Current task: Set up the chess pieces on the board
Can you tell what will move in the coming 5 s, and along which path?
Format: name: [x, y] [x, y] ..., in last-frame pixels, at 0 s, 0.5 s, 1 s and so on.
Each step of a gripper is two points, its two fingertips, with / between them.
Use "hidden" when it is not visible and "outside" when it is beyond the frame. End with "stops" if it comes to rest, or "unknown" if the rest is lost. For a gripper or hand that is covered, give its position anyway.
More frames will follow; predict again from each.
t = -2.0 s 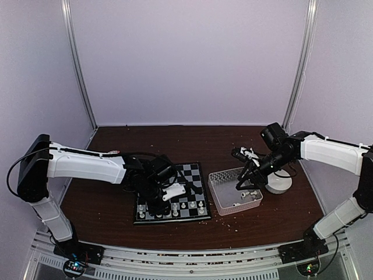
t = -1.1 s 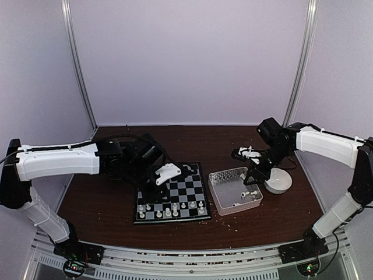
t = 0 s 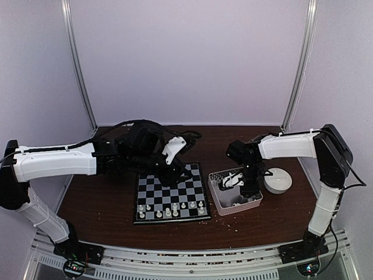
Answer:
white chess bishop: hidden hidden [228, 160] [222, 149] [221, 143] [221, 138] [220, 140] [212, 155] [204, 183] [205, 179] [204, 177]
robot's left gripper: [185, 168]/[192, 177] [186, 167]/[193, 176] [203, 154]/[211, 163] [214, 147]/[222, 156] [217, 140]/[225, 148] [220, 141]/[224, 144] [220, 144]/[221, 144] [208, 161]/[209, 162] [199, 188]/[199, 189] [201, 184]/[202, 185] [202, 181]/[203, 182]
robot's right gripper: [246, 198]/[245, 190] [239, 196]/[239, 192] [228, 164]/[228, 162] [221, 146]/[222, 147] [220, 137]/[220, 138] [220, 138]/[220, 139] [225, 141]/[225, 142] [240, 151]/[239, 143] [222, 186]/[217, 175] [209, 181]/[207, 171] [207, 181]/[206, 176]

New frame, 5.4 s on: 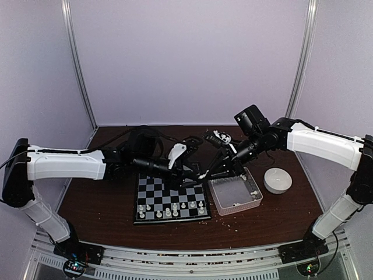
white chess bishop: [203, 176] [206, 158] [206, 151] [206, 151] [206, 151] [198, 161] [189, 189] [190, 202] [187, 208] [186, 210] [184, 211]
robot's left gripper: [199, 174]/[201, 182] [196, 153]/[201, 165] [204, 149]/[207, 157] [206, 148]/[208, 154] [206, 150]/[207, 151] [195, 153]/[196, 154] [186, 187]/[186, 188] [190, 201]/[190, 202] [187, 207]/[187, 208] [186, 208]/[187, 209] [185, 211]/[185, 213]
robot's right gripper: [207, 177]/[206, 174] [211, 156]/[210, 155] [210, 152]/[209, 152] [211, 151]/[209, 151] [211, 151]/[209, 151] [241, 154]/[242, 150] [243, 160]/[245, 156] [243, 163]/[244, 158] [243, 164]/[244, 160] stops

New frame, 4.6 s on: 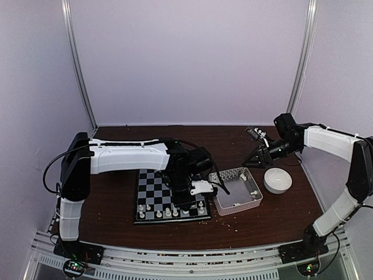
white chess knight: [243, 176] [243, 176] [243, 176] [243, 176] [243, 176] [243, 176] hidden hidden hidden [238, 178] [235, 155]
robot's left gripper: [186, 209]/[186, 210] [185, 211]/[185, 212] [185, 209]/[186, 212] [186, 206]/[187, 211] [185, 153]/[189, 159] [194, 147]/[200, 153] [196, 148]/[201, 153] [197, 150]/[202, 155] [197, 150]/[202, 155] [198, 153]/[203, 158] [199, 150]/[206, 157]
robot's right gripper: [243, 165]/[244, 161] [243, 166]/[244, 162] [243, 166]/[244, 163] [244, 167]/[245, 163] [246, 177]/[247, 170] [242, 182]/[246, 175] [238, 181]/[242, 173] [235, 184]/[240, 177] [235, 190]/[239, 184] [236, 189]/[238, 186] [232, 155]/[234, 154]

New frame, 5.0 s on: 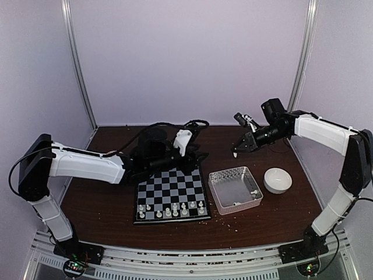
white chess knight: [235, 153] [227, 138] [227, 131] [225, 132] [221, 135] [198, 157] [177, 182] [155, 208] [150, 214] stops
robot's left gripper: [201, 148]/[208, 155] [221, 139]/[228, 145] [224, 133]/[229, 137] [225, 132]/[228, 135] [219, 136]/[219, 136] [194, 160]/[194, 160] [153, 213]/[153, 214] [147, 217]/[148, 218] stops
robot's right gripper: [232, 151]/[233, 151] [227, 132]/[227, 134] [227, 126]/[227, 128] [225, 127]/[225, 129] [234, 124]/[233, 131] [243, 139]/[245, 140] [242, 150]/[245, 150] [242, 153]/[245, 152] stops

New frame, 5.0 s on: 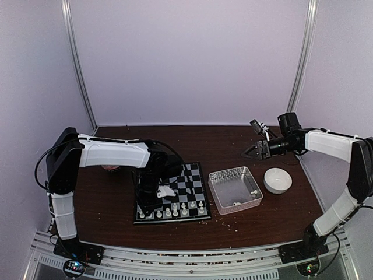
white chess pawn: [254, 193] [254, 193] [254, 193] [254, 193] hidden hidden [242, 180] [218, 125] [212, 113] hidden hidden
robot's left gripper: [146, 215]/[146, 216] [145, 214]/[147, 216] [149, 201]/[151, 205] [182, 158]/[186, 162] [186, 164]/[191, 168] [188, 163]/[192, 167] [188, 164]/[193, 168] [188, 145]/[196, 154] [198, 115]/[207, 122] [202, 113]/[211, 121] [206, 114]/[214, 121]
robot's right gripper: [242, 155]/[245, 154] [241, 155]/[244, 155] [244, 155]/[247, 153] [250, 190]/[249, 181] [254, 197]/[252, 189] [252, 195]/[252, 192] [241, 188]/[241, 187] [215, 123]/[216, 123] [210, 109]/[210, 110] stops

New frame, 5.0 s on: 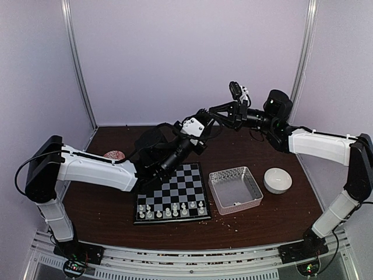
white chess pawn: hidden hidden hidden hidden [209, 117] [207, 136] [210, 154] [212, 164] [213, 167] [214, 170] [213, 170]
robot's left gripper: [206, 114]/[214, 120] [208, 117]/[214, 123] [210, 119]/[213, 122] [210, 120]/[214, 124] [210, 120]/[212, 122] [203, 140]/[205, 142] [209, 157]/[210, 159] [210, 166]/[211, 169] [211, 169]/[212, 172] [212, 172]/[213, 174] [203, 170]/[206, 179]
robot's right gripper: [210, 110]/[209, 112] [210, 111]/[210, 113] [210, 114]/[210, 115] [210, 115]/[209, 116] [215, 111]/[214, 116] [222, 114]/[221, 116] [224, 157]/[221, 156] [222, 161]/[218, 161] [216, 165]/[214, 166] [214, 167]/[213, 168] [212, 166]/[211, 166]

